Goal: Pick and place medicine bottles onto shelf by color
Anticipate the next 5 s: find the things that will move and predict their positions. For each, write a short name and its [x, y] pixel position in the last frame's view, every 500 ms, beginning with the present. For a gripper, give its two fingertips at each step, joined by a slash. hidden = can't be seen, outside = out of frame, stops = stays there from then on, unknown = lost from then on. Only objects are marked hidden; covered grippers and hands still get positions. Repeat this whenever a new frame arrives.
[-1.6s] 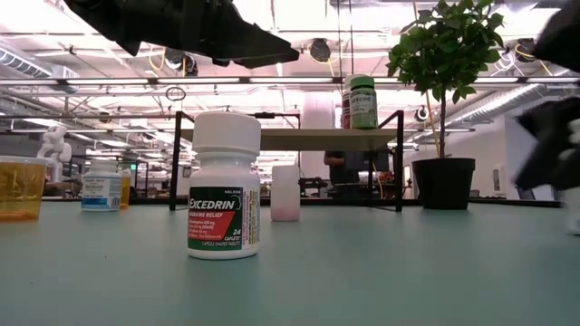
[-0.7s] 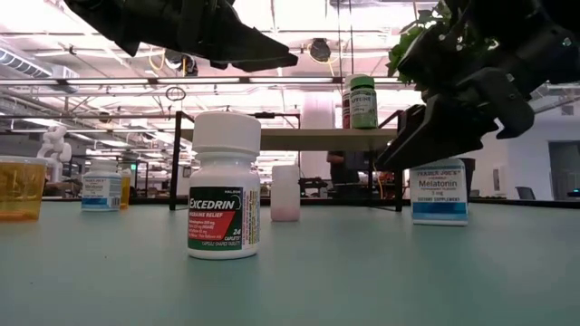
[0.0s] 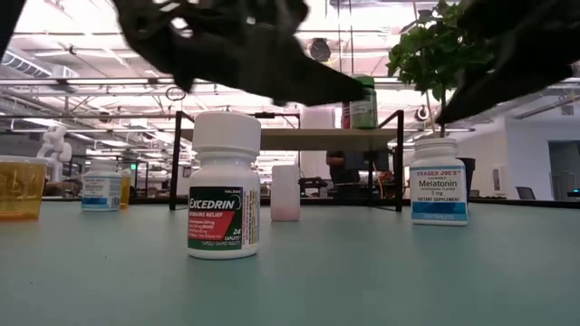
white melatonin bottle with blue label: [439, 181] [439, 181] [439, 181] [438, 181] [426, 166] [398, 128] [352, 85] [322, 92] [315, 113] [311, 120] [310, 120]
robot's left gripper: [371, 94]/[365, 89] [441, 139]/[453, 140] [442, 143]/[452, 141] [437, 147]/[443, 145] [423, 131]/[430, 128] [395, 85]/[400, 77] [356, 71]/[360, 65] [318, 68]/[324, 66] [312, 103]/[318, 101] stops
robot's right gripper: [460, 109]/[437, 121] [501, 50]/[466, 77] [495, 54]/[464, 83] [490, 49]/[462, 79] [484, 51]/[459, 80] [480, 52]/[457, 79] [480, 52]/[457, 79] [468, 45]/[449, 72] [464, 45]/[446, 72] stops

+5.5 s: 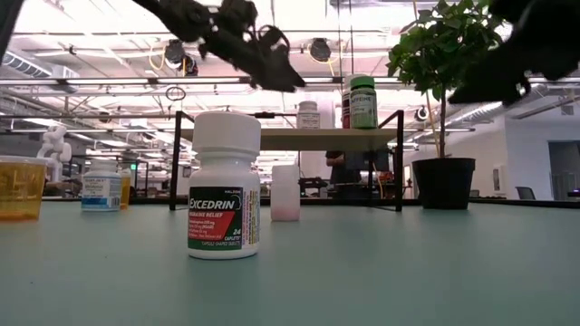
white melatonin bottle with blue label: [101, 185] [101, 185] [101, 185] [101, 185] [101, 185] [101, 185] [108, 165] [187, 90] [276, 78] [295, 92] [295, 109]
robot's left gripper: [297, 89]/[307, 85] [204, 76]/[208, 69] [132, 128]/[132, 128] [103, 149]/[121, 154] [99, 164]/[114, 170] [104, 168]/[113, 173] [105, 154]/[114, 156] [180, 73]/[189, 65] [276, 63]/[286, 57] [292, 91]/[303, 87] [288, 99]/[298, 95]
robot's right gripper: [465, 76]/[449, 99] [462, 92]/[444, 113] [442, 89]/[427, 109] [434, 89]/[419, 109] [434, 88]/[419, 108] [433, 86]/[419, 107] [432, 84]/[418, 105] [432, 84]/[418, 105] [425, 82]/[414, 102] stops

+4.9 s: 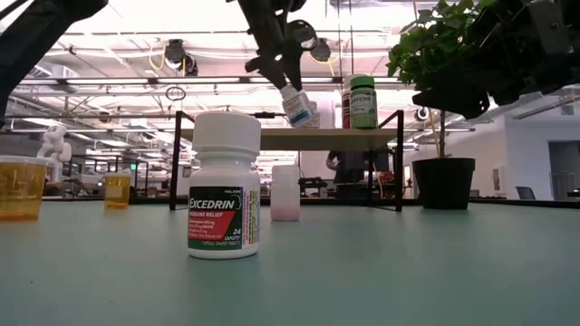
white melatonin bottle with blue label: [296, 106] [301, 112] [306, 114] [306, 115] [308, 115] [310, 116] stops
robot's left gripper: [290, 95]/[300, 91] [292, 101]/[304, 97] [292, 101]/[309, 96] [285, 100]/[301, 98] [278, 110]/[295, 114] [272, 114]/[289, 117] [284, 102]/[301, 104] [283, 122]/[301, 126] [265, 102]/[281, 105] [167, 78]/[180, 75] [25, 44]/outside
robot's right gripper: [422, 79]/[412, 98] [422, 80]/[412, 98] [422, 80]/[412, 98] [423, 88]/[414, 104] [423, 89]/[414, 106] [424, 89]/[414, 106] [425, 93]/[415, 109] [424, 89]/[414, 106] [424, 93]/[415, 109] [429, 72]/[414, 94] [438, 50]/[416, 81]

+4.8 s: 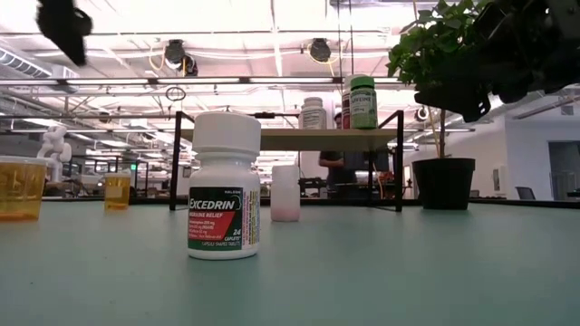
white melatonin bottle with blue label: hidden hidden hidden hidden hidden hidden hidden [180, 56] [278, 67] [301, 91] [304, 107]
robot's left gripper: [86, 67]/[78, 39] outside outside outside outside outside outside [203, 50]/[206, 35] [272, 50]/[282, 40] [297, 81]/[304, 76] [302, 95]/[305, 93]
robot's right gripper: [429, 72]/[415, 95] outside/[426, 36] [475, 0]/[428, 39] [471, 15]/[424, 49] [471, 15]/[424, 49] [470, 0]/[423, 38] [469, 1]/[423, 38] [446, 21]/[413, 53] [440, 18]/[410, 54] [441, 27]/[412, 65] [442, 33]/[413, 72]

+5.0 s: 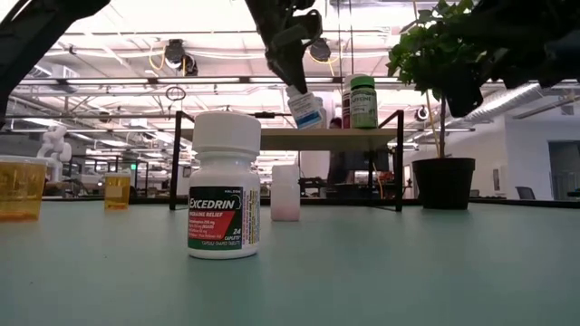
robot's left gripper: [302, 95]/[305, 93] [305, 93]/[309, 91] [300, 92]/[306, 93] [281, 68]/[291, 65] [259, 117]/[270, 123] [279, 118]/[292, 121] [266, 118]/[276, 121] [219, 60]/[228, 61] [129, 109]/[144, 114] [115, 155]/[133, 160] [116, 160]/[144, 165]
robot's right gripper: [442, 33]/[413, 72] [452, 13]/[418, 57] [452, 10]/[418, 54] [452, 20]/[418, 62] [447, 25]/[417, 67] [447, 26]/[417, 68] [455, 27]/[422, 70] [483, 16]/[440, 64] [476, 13]/[438, 60] stops

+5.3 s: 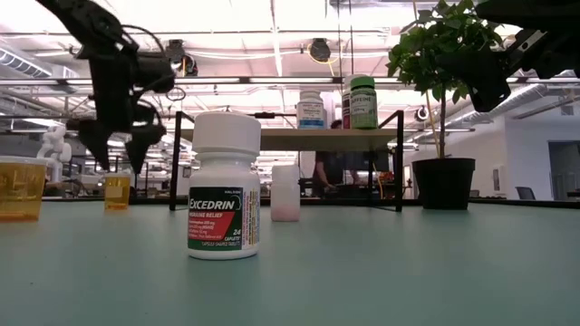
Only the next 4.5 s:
small amber pill bottle: [117, 191] [123, 169] [129, 147] [144, 110] [197, 102] [246, 100] [270, 118] [269, 123] [270, 115] [271, 114]
robot's left gripper: [108, 169]/[138, 175] [109, 184]/[130, 188] [107, 177]/[124, 180] [142, 110]/[158, 109] [194, 72]/[210, 66] [248, 99]/[263, 95] [268, 115]/[282, 112] [266, 126]/[281, 125] [269, 105]/[283, 104] [269, 112]/[283, 112]
robot's right gripper: [475, 13]/[438, 60] [470, 16]/[435, 62] [470, 16]/[435, 63] [470, 19]/[436, 64] [449, 28]/[423, 69] [449, 50]/[424, 86] [449, 52]/[424, 88] [449, 52]/[425, 88] [450, 71]/[427, 104] [448, 49]/[425, 87]

